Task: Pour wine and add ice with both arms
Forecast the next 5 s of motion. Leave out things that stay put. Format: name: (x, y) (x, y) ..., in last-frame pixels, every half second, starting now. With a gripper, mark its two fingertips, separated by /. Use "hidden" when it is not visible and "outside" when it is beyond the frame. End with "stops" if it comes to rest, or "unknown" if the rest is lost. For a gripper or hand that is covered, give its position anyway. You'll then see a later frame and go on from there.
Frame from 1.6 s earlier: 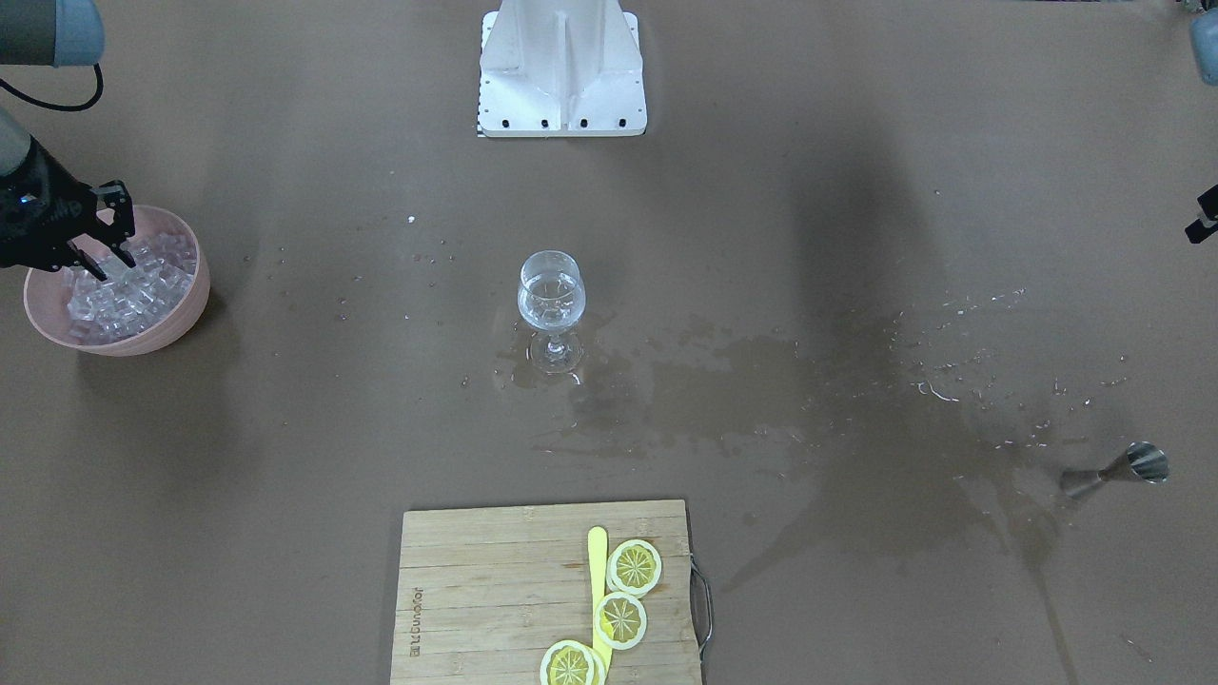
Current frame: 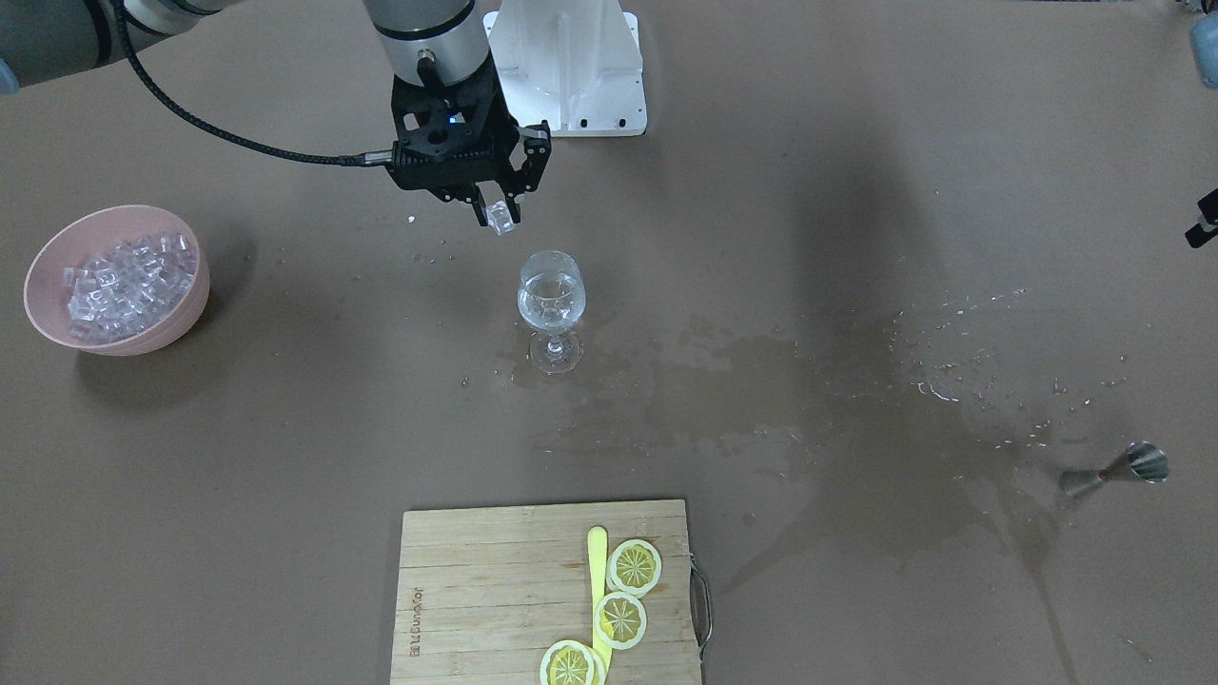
clear ice cube: (500, 217) (518, 230) (535, 242) (552, 255) (552, 280) (550, 303) stops
robot's left gripper: outside/(1192, 243) outside/(1191, 243) outside/(1192, 243) outside/(1192, 244) outside/(1192, 244) outside/(1192, 243) outside/(1192, 243) outside/(1192, 245) outside/(1194, 248) outside/(1200, 248) outside
robot's right gripper: (513, 219)/(487, 223) (567, 258)/(541, 260) (572, 262)/(546, 263) (572, 262)/(546, 264) (571, 264)/(545, 265) (591, 259)/(520, 263) (550, 260)/(468, 264) (304, 297)/(215, 310) outside outside outside

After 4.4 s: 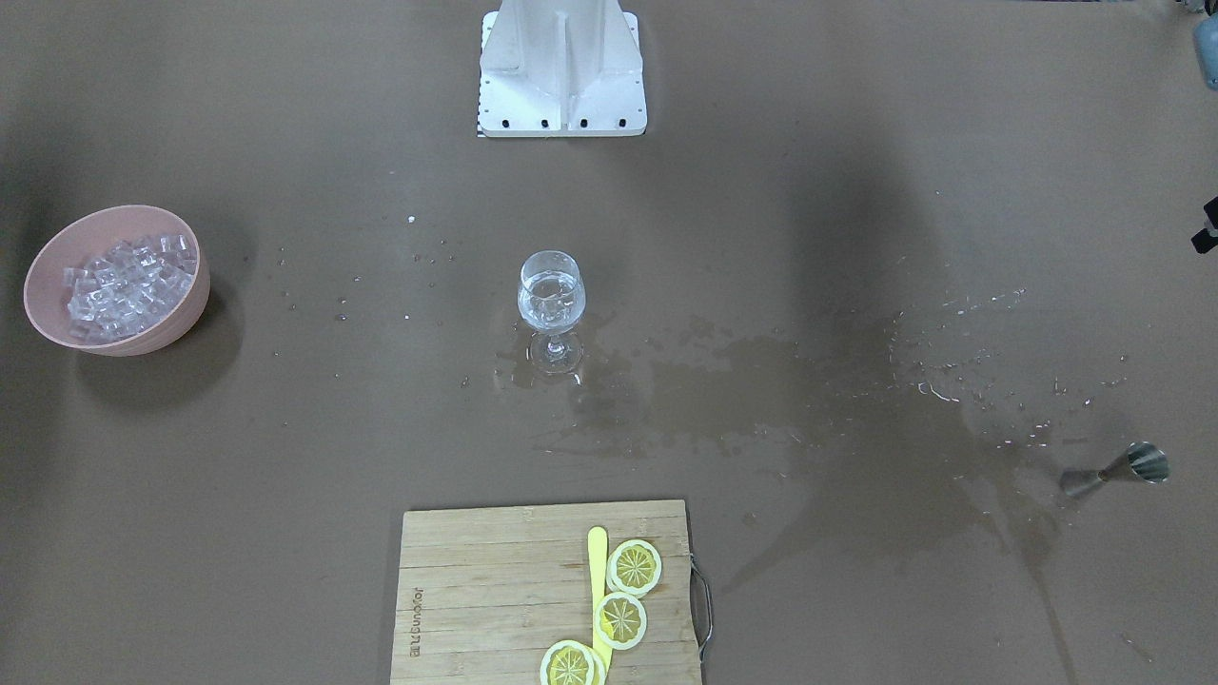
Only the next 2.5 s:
robot's left gripper: outside/(1197, 248) outside outside outside outside outside

